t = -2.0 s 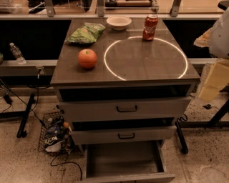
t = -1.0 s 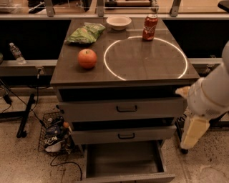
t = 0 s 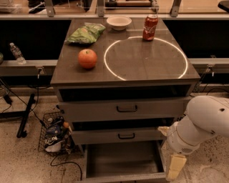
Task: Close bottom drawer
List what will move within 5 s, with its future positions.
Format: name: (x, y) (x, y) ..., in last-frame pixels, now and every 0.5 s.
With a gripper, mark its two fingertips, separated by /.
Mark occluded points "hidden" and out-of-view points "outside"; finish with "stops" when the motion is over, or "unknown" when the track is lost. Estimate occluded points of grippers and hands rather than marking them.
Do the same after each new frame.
white robot gripper with yellow fingers: (158, 128)/(170, 179) (154, 139)/(163, 182) (148, 147)/(156, 182) (142, 153)/(149, 182) (140, 154)/(146, 182) (140, 155)/(145, 182) (141, 157)/(145, 182) (140, 158)/(143, 182) (139, 156)/(140, 182) (136, 159)/(137, 180) (135, 159)/(135, 172)

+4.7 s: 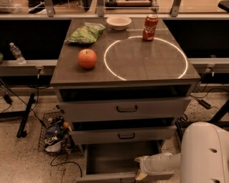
grey bottom drawer with black handle: (124, 162) (123, 157) (123, 156) (123, 156) (123, 156) (123, 156) (123, 157) (124, 158) (124, 160) stops
white robot gripper with yellow fingers: (135, 160)/(136, 179) (135, 158)/(135, 168) (135, 158)/(135, 167) (136, 159)/(136, 170) (137, 160)/(137, 173) (140, 159)/(142, 182) (139, 162)/(141, 177) (139, 163)/(140, 172) (140, 165)/(140, 170) (141, 164)/(141, 168) (142, 165)/(142, 169)

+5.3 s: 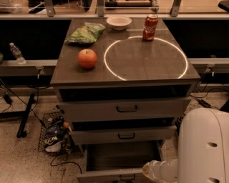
grey bottom drawer with black handle: (124, 161) (124, 161) (124, 161) (124, 161) (123, 156) (122, 151) (122, 151) (122, 151) (122, 150) (122, 148) (122, 148)
white robot gripper with yellow fingers: (143, 168)/(143, 171) (141, 172)/(141, 175) (140, 175)/(140, 178) (138, 176)/(138, 179) (136, 170)/(136, 173) (136, 165)/(136, 168) (138, 162)/(138, 165) (139, 156)/(139, 159) (138, 153)/(138, 156) (140, 150)/(140, 153) (149, 155)/(149, 158)

